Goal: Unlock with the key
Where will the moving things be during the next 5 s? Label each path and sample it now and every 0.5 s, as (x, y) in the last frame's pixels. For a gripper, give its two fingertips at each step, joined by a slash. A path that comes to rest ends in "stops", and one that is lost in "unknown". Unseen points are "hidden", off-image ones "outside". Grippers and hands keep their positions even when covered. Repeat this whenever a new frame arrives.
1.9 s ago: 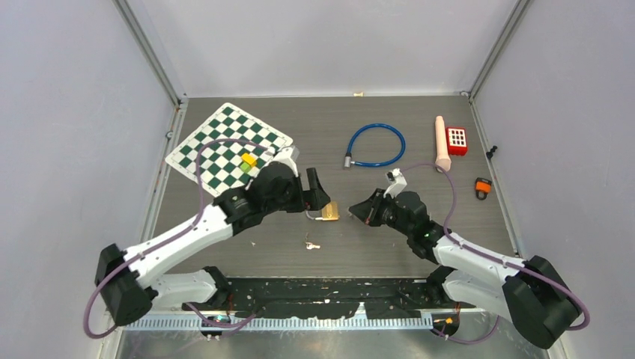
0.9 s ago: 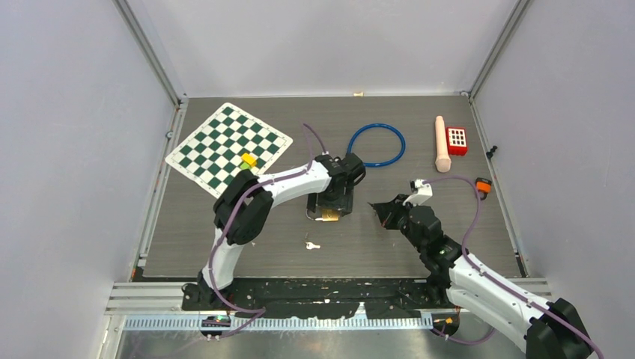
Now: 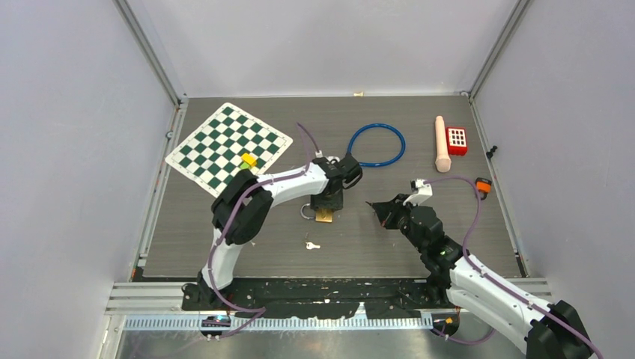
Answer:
large brass padlock: (319, 213) (305, 223) (306, 222) (307, 220) (308, 218) (309, 215) (309, 215) (309, 215) (309, 215) (298, 222) (288, 230)
silver keys on a ring: (369, 205) (358, 212) (357, 213) (355, 214) (351, 215) (343, 217) (346, 215) (351, 212) stops
robot's left gripper: (318, 208)/(331, 208) (306, 217)/(319, 218) (307, 215)/(320, 217) (305, 213)/(324, 215) (308, 213)/(322, 213) (304, 209)/(316, 207) (303, 206)/(323, 202) (308, 210)/(333, 208) (303, 215)/(325, 215) (289, 228)/(304, 231) (282, 226)/(306, 233)
robot's right gripper: (375, 205)/(375, 205) (364, 211)/(364, 211) (358, 213)/(359, 213) (358, 213)/(358, 213) (358, 213)/(358, 213) (348, 215)/(348, 215) (346, 213)/(346, 213) (359, 209)/(359, 209) stops

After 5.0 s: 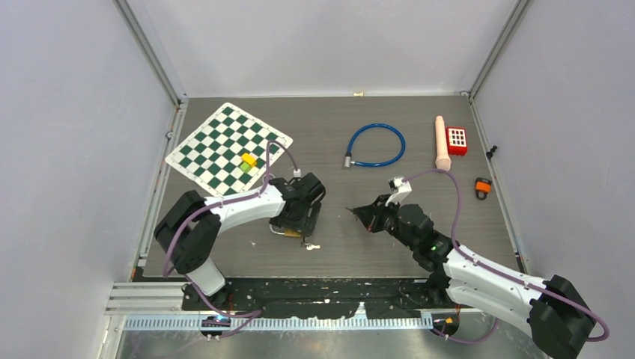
silver keys on a ring: (351, 211) (351, 211) (350, 211) (350, 211) (350, 211) (345, 214) (328, 222) (318, 221) stops
robot's left gripper: (282, 226)/(306, 233) (286, 222)/(308, 223) (288, 220)/(304, 219) (288, 219)/(304, 220) (289, 219)/(304, 220) (284, 220)/(298, 218) (291, 220)/(304, 215) (296, 216)/(308, 210) stops
robot's right gripper: (356, 210)/(356, 210) (356, 210)/(356, 210) (355, 210)/(355, 210) (355, 210)/(355, 210) (354, 210)/(355, 210) (349, 211)/(350, 211) (332, 219)/(332, 219) (317, 218)/(317, 218) (318, 214)/(318, 214) (319, 218)/(319, 218) (319, 219)/(319, 219)

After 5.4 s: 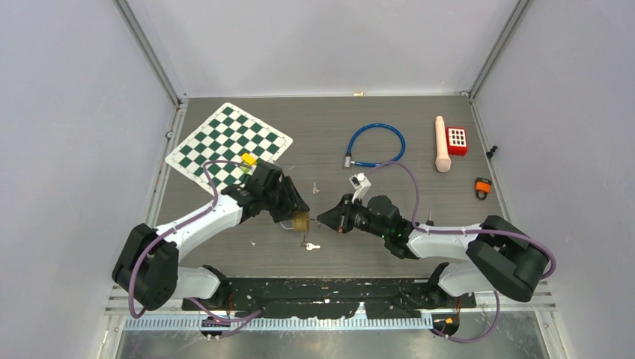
robot's right gripper: (319, 217)/(319, 217) (318, 217)/(318, 217) (317, 218)/(317, 218) (314, 216)/(314, 216) (311, 215)/(311, 215) (314, 217)/(314, 217) (322, 216)/(322, 216) (325, 206)/(325, 206) (320, 209)/(320, 209) stops

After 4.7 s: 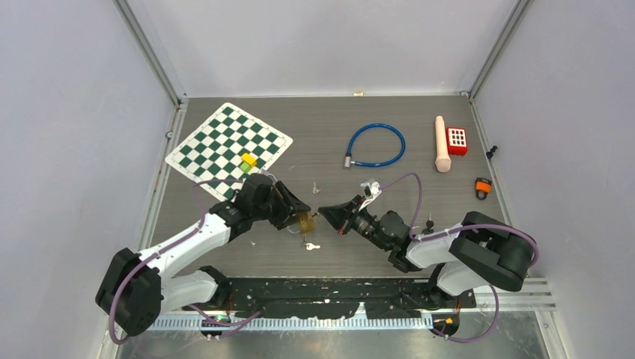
large brass padlock: (303, 223) (303, 223) (303, 223) (302, 223) (301, 223) (300, 224) (299, 226) (298, 221) (299, 218) (276, 221) (279, 221)
silver keys on a ring: (316, 214) (316, 215) (316, 216) (316, 216) (315, 216) (316, 214) (316, 216) (309, 226) (330, 258) stops
robot's left gripper: (299, 217)/(308, 208) (299, 218)/(307, 208) (299, 219)/(307, 208) (299, 218)/(307, 208) (298, 218)/(306, 208) (297, 219)/(305, 209) (296, 221)/(304, 211) (296, 218)/(303, 207) (294, 214)/(303, 204) (272, 212)/(285, 208) (279, 219)/(284, 219)
robot's right gripper: (319, 208)/(319, 208) (318, 210)/(318, 210) (319, 211)/(319, 211) (318, 212)/(318, 212) (316, 212)/(316, 211) (318, 209)/(318, 209) (317, 211)/(317, 211) (309, 221)/(309, 221) (317, 218)/(317, 218) (323, 219)/(332, 214) (329, 255)/(337, 246)

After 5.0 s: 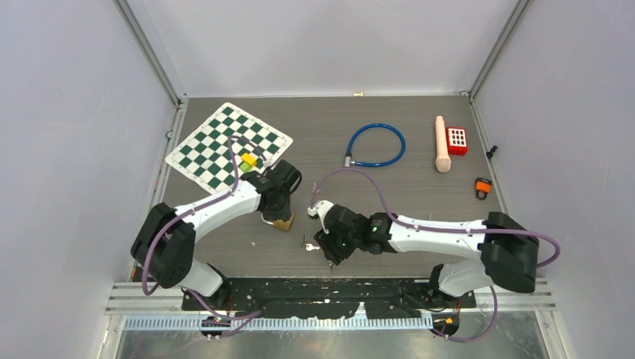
silver keys on a ring: (331, 262) (331, 261) (333, 246) (339, 230) (347, 238) (354, 246) hidden (355, 248) (355, 248) (354, 248) (347, 244)
robot's left gripper: (277, 218)/(284, 218) (245, 211)/(273, 205) (265, 216)/(289, 212) (294, 202)/(312, 206) (280, 200)/(301, 202) (275, 203)/(297, 204) (271, 203)/(295, 204) (262, 199)/(288, 201) (259, 201)/(285, 202) (259, 202)/(285, 203) (270, 204)/(294, 206)
robot's right gripper: (328, 257)/(336, 247) (329, 259)/(330, 257) (341, 235)/(342, 234) (337, 213)/(337, 213) (350, 236)/(351, 236) (361, 245)/(375, 240) (357, 254)/(373, 249) (340, 245)/(356, 239) (339, 243)/(352, 237) (348, 247)/(357, 242) (350, 242)/(350, 242)

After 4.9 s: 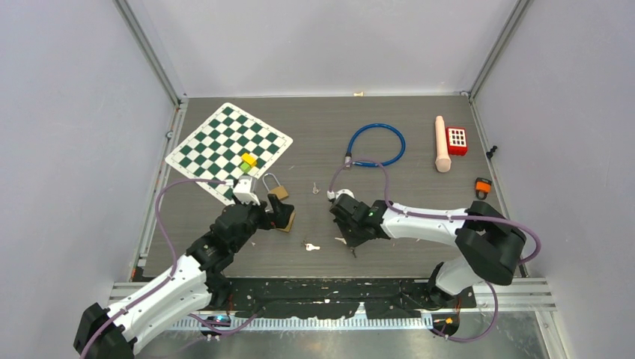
silver keys on a ring: (348, 246) (338, 229) (332, 218) (330, 219) (330, 218) (330, 218) (330, 218) (328, 214) (327, 209) stops
robot's left gripper: (268, 203)/(292, 205) (293, 204)/(311, 207) (312, 203)/(322, 207) (324, 200)/(327, 201) (327, 200)/(327, 200) (325, 196)/(325, 196) (326, 198)/(330, 199) (329, 197)/(329, 197) stops
robot's right gripper: (350, 243)/(350, 242) (342, 228)/(343, 228) (334, 214)/(334, 214) (332, 213)/(333, 213) (332, 213)/(332, 213) (331, 216)/(331, 216) (332, 213)/(332, 213) (329, 213)/(330, 213) (328, 216)/(334, 213) (333, 208)/(337, 203) (326, 206)/(329, 203)

